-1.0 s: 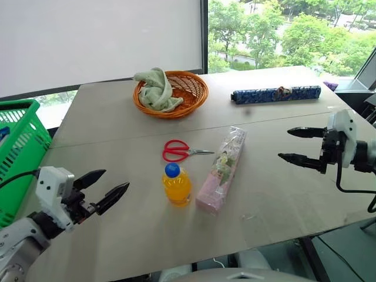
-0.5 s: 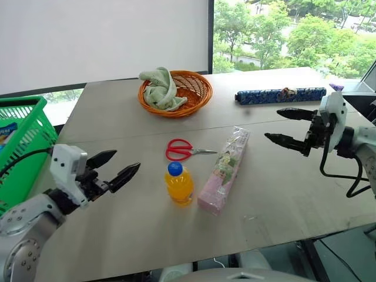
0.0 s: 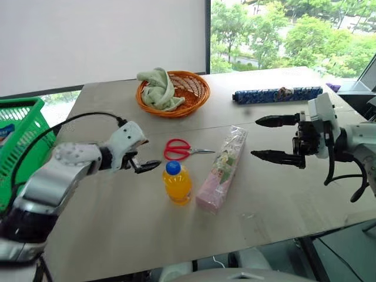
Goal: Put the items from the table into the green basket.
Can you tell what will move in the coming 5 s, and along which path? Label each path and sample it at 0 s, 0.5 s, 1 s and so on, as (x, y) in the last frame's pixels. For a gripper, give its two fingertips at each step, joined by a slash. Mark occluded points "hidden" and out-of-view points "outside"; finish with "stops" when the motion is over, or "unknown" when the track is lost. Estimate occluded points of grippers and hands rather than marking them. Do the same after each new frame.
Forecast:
red-handled scissors: (184, 150) (179, 152) (164, 156) (156, 160) (152, 163) (82, 167) (73, 170) (68, 175) (75, 172) (73, 173) (68, 176)
orange drink bottle with blue cap: (177, 183) (172, 186) (158, 191) (151, 197) (149, 196) (159, 192) (176, 184) (170, 184) (177, 183) (175, 184) (154, 169)
long pink plastic-wrapped package: (222, 169) (216, 170) (203, 169) (196, 172) (193, 172) (204, 170) (220, 170) (214, 169) (220, 170) (219, 170) (216, 169)
left gripper: (147, 146)/(162, 162) (166, 136)/(180, 147) (171, 146)/(180, 157) (166, 150)/(174, 162) (164, 157)/(169, 162) (95, 149)/(99, 152) (84, 134)/(102, 143) (107, 153)/(126, 167) (150, 182)/(168, 203) (172, 177)/(186, 198) (150, 171)/(167, 178)
right gripper: (255, 122)/(250, 152) (257, 127)/(250, 159) (261, 132)/(254, 163) (260, 116)/(254, 148) (255, 119)/(250, 152) (245, 118)/(241, 150) (240, 121)/(237, 153) (246, 132)/(242, 164) (246, 135)/(245, 167) (243, 143)/(248, 179) (233, 137)/(239, 175)

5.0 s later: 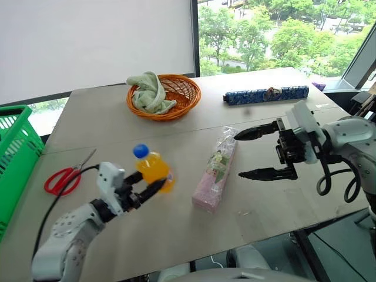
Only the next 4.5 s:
red-handled scissors: (68, 176) (69, 172) (76, 163) (72, 170) (56, 186) (59, 186) (46, 194) (85, 163) (82, 162) (90, 158)
long pink plastic-wrapped package: (216, 169) (219, 170) (225, 172) (219, 171) (211, 171) (210, 170) (164, 146) (7, 113) (2, 105) hidden
left gripper: (150, 171)/(167, 178) outside outside (189, 135)/(210, 143) (209, 156)/(227, 169) (206, 164)/(220, 174) (153, 147)/(174, 149) (10, 117)/(13, 137) outside (54, 89)/(79, 98)
right gripper: (233, 137)/(239, 175) (193, 99)/(194, 140) (172, 79)/(166, 119) (241, 103)/(231, 133) (260, 110)/(247, 138) (262, 112)/(248, 140) (245, 110)/(234, 139) (192, 87)/(189, 126) (169, 69)/(163, 108) (190, 88)/(184, 120)

